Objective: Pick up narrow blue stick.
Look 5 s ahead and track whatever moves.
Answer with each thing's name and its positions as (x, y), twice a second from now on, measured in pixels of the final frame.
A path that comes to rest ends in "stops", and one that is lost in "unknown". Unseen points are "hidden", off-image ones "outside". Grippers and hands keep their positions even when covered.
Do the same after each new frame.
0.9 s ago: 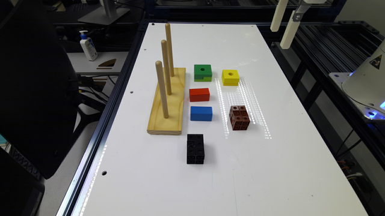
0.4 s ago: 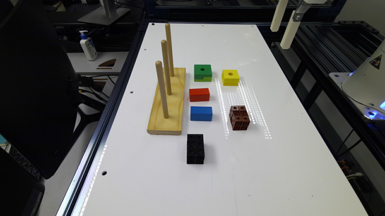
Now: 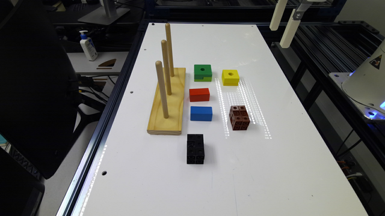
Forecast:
gripper: outside outside outside (204, 10) (208, 17) (215, 30) (216, 34) (216, 45) (220, 51) (220, 55) (219, 59)

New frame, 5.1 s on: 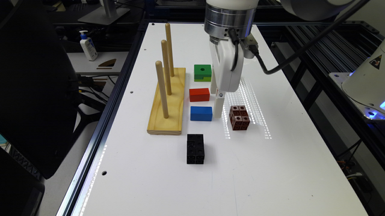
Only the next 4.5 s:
blue rectangular block: (202, 113) (202, 113) (202, 113) (202, 113) (202, 113) (202, 115) (201, 114) (201, 108) (202, 96) (204, 83)
gripper: (219, 59) (219, 63) (218, 67) (217, 67) (216, 71) (216, 71) (216, 71) (216, 71) (217, 67) (218, 65)

